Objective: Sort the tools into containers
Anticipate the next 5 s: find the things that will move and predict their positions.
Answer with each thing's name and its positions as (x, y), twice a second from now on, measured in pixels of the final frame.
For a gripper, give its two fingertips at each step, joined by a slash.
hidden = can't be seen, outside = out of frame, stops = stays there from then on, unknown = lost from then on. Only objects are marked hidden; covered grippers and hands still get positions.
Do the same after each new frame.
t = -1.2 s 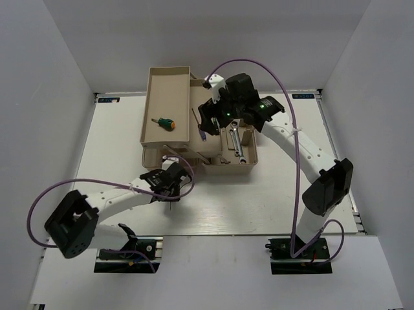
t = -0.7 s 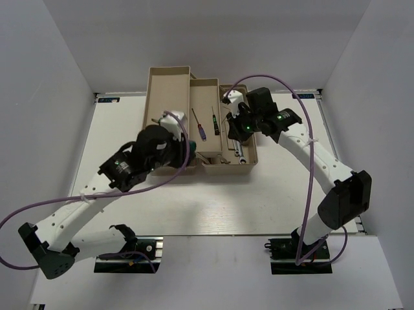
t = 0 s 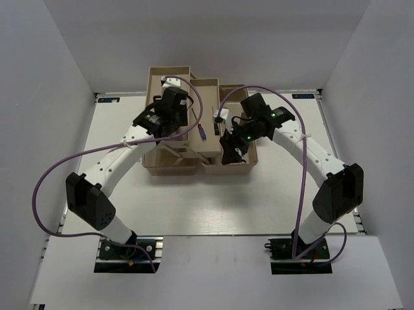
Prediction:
beige toolbox with clear lid: (199, 124) (199, 124) (199, 124) (199, 124) (201, 124) (205, 121) (207, 120) (209, 120) (211, 119) (218, 119) (231, 120)
stubby green screwdriver: hidden (182, 123) (182, 123) (182, 123) (184, 122) (197, 118) (217, 116) (228, 116) (232, 118) (237, 121) (246, 125)
stubby green screwdriver with orange cap: hidden (164, 123) (164, 123) (164, 123) (167, 124) (179, 119) (202, 114) (215, 114) hidden hidden (219, 124)
thin black and green screwdriver: (215, 122) (215, 122) (215, 122) (215, 122) (216, 122) (223, 118) (234, 118) hidden hidden hidden hidden
robot's left gripper: (164, 116)/(179, 116) (145, 107)/(148, 106) (116, 176)/(130, 166) (125, 194)/(138, 183) (138, 200)/(147, 192) (155, 203)/(159, 199) (166, 193)/(171, 189) (162, 160)/(168, 153) (164, 148)/(171, 141) (167, 130)/(174, 124) (189, 101)/(195, 96)
robot's right gripper: (222, 163)/(225, 151) (204, 176)/(202, 169) (172, 178)/(169, 164) (162, 174)/(160, 165) (165, 172)/(165, 172) (169, 165)/(169, 165) (178, 152)/(178, 152) (189, 153)/(189, 153) (189, 155)/(191, 141) (226, 104)/(228, 102) (281, 107)/(283, 106)

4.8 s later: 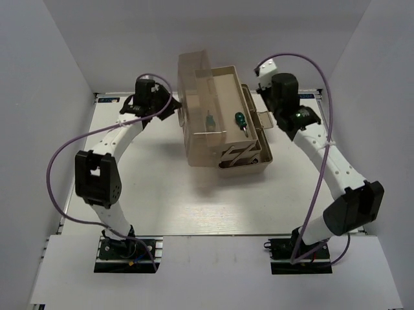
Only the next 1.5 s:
beige toolbox with clear lid: (224, 118) (239, 123) stops
stubby green screwdriver: (241, 123) (253, 128) (254, 129) (249, 129)
stubby green screwdriver with orange cap: (210, 122) (229, 127) (229, 127) (226, 127)
robot's left gripper: (175, 111)/(182, 105) (182, 97)/(191, 91) (161, 134)/(173, 128) (160, 142)/(172, 136)
robot's right gripper: (272, 95)/(274, 94) (277, 120)/(281, 119) (267, 132)/(270, 131) (264, 133)/(266, 132)

